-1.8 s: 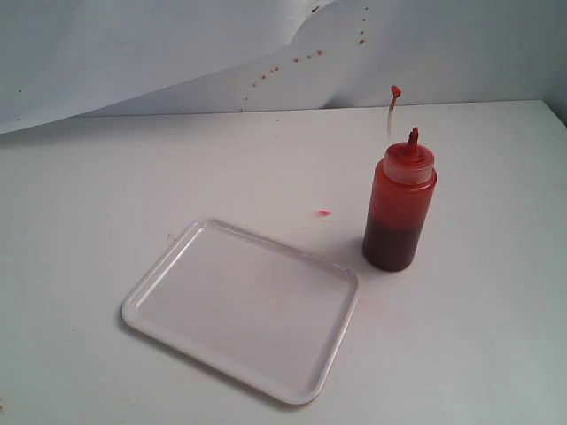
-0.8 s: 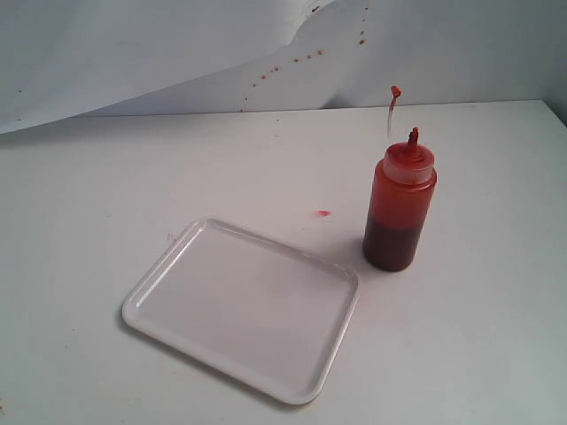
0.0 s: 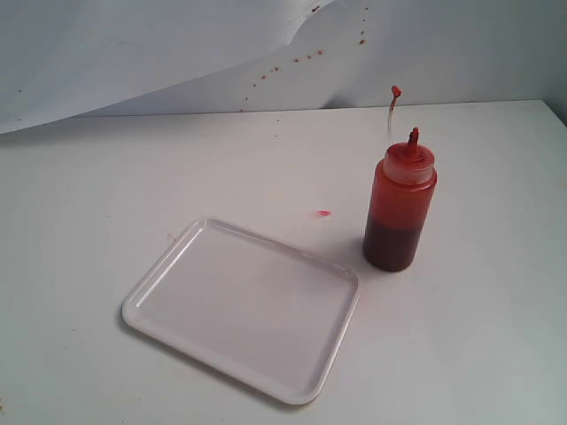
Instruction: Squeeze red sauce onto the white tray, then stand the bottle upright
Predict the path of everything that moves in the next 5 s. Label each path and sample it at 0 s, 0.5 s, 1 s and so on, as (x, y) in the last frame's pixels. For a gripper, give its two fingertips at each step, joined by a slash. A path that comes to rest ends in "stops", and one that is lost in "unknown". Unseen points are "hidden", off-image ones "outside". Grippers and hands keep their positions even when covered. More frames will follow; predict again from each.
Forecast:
red sauce squeeze bottle: (400, 205) (400, 205) (400, 205) (400, 205) (400, 205) (400, 205) (398, 204) (397, 202) (396, 201) (396, 197) (397, 189)
robot's right gripper: outside outside (542, 183)/outside (447, 237)/(527, 206) (403, 250)/(466, 216) (374, 253)/(425, 218) (359, 242)/(405, 208) (353, 247)/(398, 214) (354, 244)/(400, 214) (353, 249)/(399, 217) (362, 244)/(394, 222)

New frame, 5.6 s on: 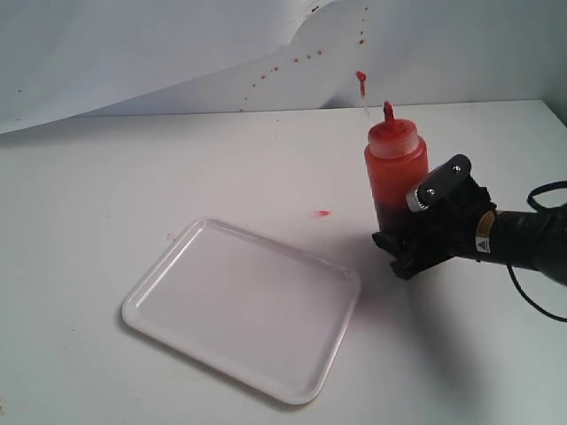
red sauce squeeze bottle: (398, 179) (381, 148) (356, 173) (354, 192) (324, 215) (277, 239) (239, 258) (210, 218) (218, 212) (214, 195) (211, 187)
robot's left gripper: outside outside outside outside outside outside outside outside outside/(62, 251) (38, 222)/(105, 271) (97, 207)/(175, 282)
robot's right gripper: (378, 239)/(410, 211) (374, 211)/(406, 169) (386, 235)/(409, 182) (379, 243)/(384, 181) (324, 232)/(318, 168) (256, 277)/(269, 201) (215, 303)/(242, 225) (182, 249)/(224, 177) (195, 230)/(246, 171) (196, 212)/(256, 166) (178, 173)/(245, 137)

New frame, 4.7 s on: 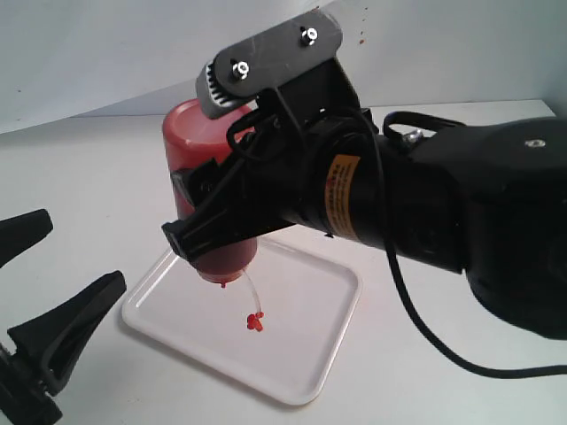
red sauce squeeze bottle: (213, 189) (210, 186) (213, 182) (216, 179) (218, 177) (218, 177) (218, 177) (218, 178) (219, 178) (220, 175) (219, 172)
robot's left gripper: (52, 219)/(121, 278) (128, 201)/(202, 271) (171, 169)/(244, 223) (184, 154)/(258, 203) (200, 165)/(250, 201) (199, 164)/(253, 203) (194, 160)/(268, 219) (203, 172)/(251, 208) (201, 171)/(252, 208) (191, 176)/(264, 232) (202, 192)/(271, 244)
robot's right gripper: (180, 180)/(246, 142) (178, 172)/(245, 137) (178, 171)/(246, 137) (186, 165)/(253, 129) (187, 164)/(253, 128) (187, 164)/(253, 128) (187, 164)/(253, 128) (187, 164)/(253, 128) (187, 164)/(253, 128) (188, 162)/(253, 126) (187, 156)/(253, 120)

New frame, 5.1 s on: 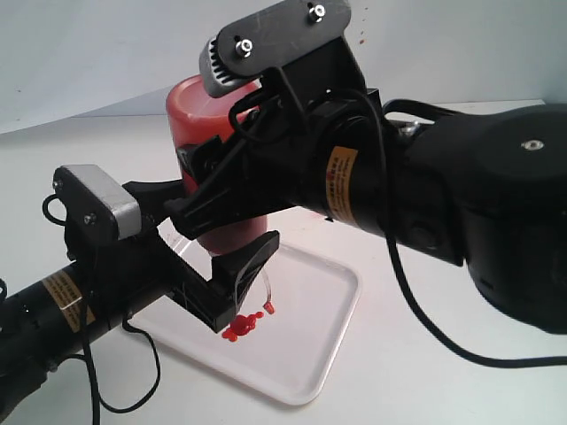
red sauce squeeze bottle: (219, 172) (218, 171) (216, 170) (215, 166) (230, 183) (229, 200) (231, 188) (233, 176) (234, 168) (242, 164) (262, 150)
robot's left gripper: (204, 187)/(273, 238) (194, 186)/(265, 232) (210, 194)/(259, 226) (199, 183)/(249, 223) (182, 185)/(223, 237) (176, 153)/(186, 211) (193, 114)/(191, 170) (194, 99)/(195, 157) (195, 101)/(195, 158) (193, 100)/(196, 159) (134, 57)/(177, 141)
robot's right gripper: (187, 156)/(252, 119) (186, 156)/(252, 120) (186, 156)/(252, 120) (191, 153)/(258, 120) (205, 155)/(290, 122) (247, 212)/(309, 146) (231, 233)/(265, 154) (214, 188)/(265, 125) (215, 185)/(261, 127) (219, 185)/(266, 130) (231, 173)/(278, 133)

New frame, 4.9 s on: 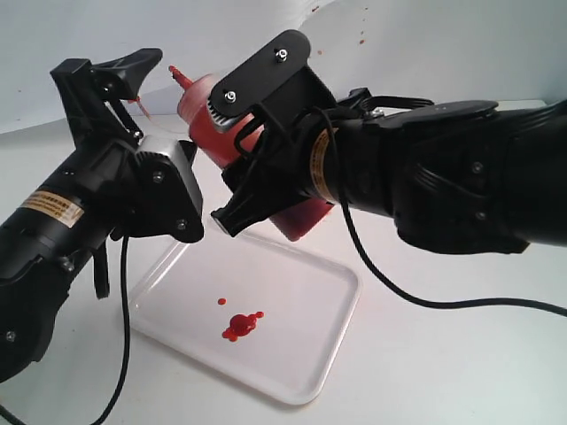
red sauce squeeze bottle: (253, 156) (299, 125) (348, 111) (404, 122) (460, 132) (463, 174) (456, 194) (453, 196) (455, 200) stops
robot's left gripper: (148, 55)/(186, 141) (54, 95)/(142, 148) (46, 152)/(140, 167) (60, 173)/(150, 175) (61, 174)/(151, 175) (69, 183)/(157, 180) (74, 187)/(161, 186) (77, 190)/(163, 188) (77, 190)/(163, 188) (78, 188)/(164, 191) (83, 189)/(168, 208)
robot's right gripper: (231, 173)/(278, 133) (263, 143)/(312, 116) (323, 120)/(369, 102) (399, 122)/(441, 109) (443, 142)/(492, 125) (435, 179)/(480, 166) (434, 202)/(477, 190) (430, 202)/(476, 191) (424, 206)/(487, 197) (428, 211)/(493, 197) (461, 203)/(536, 193)

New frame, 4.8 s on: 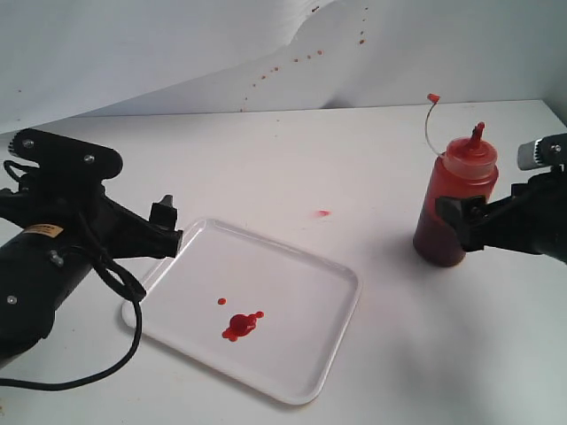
robot's left gripper: (79, 182)/(165, 201) (73, 194)/(146, 198) (41, 157)/(41, 157) (125, 99)/(125, 99) outside outside outside stops
robot's right gripper: (442, 206)/(512, 193) (530, 178)/outside outside outside outside outside outside outside outside outside outside

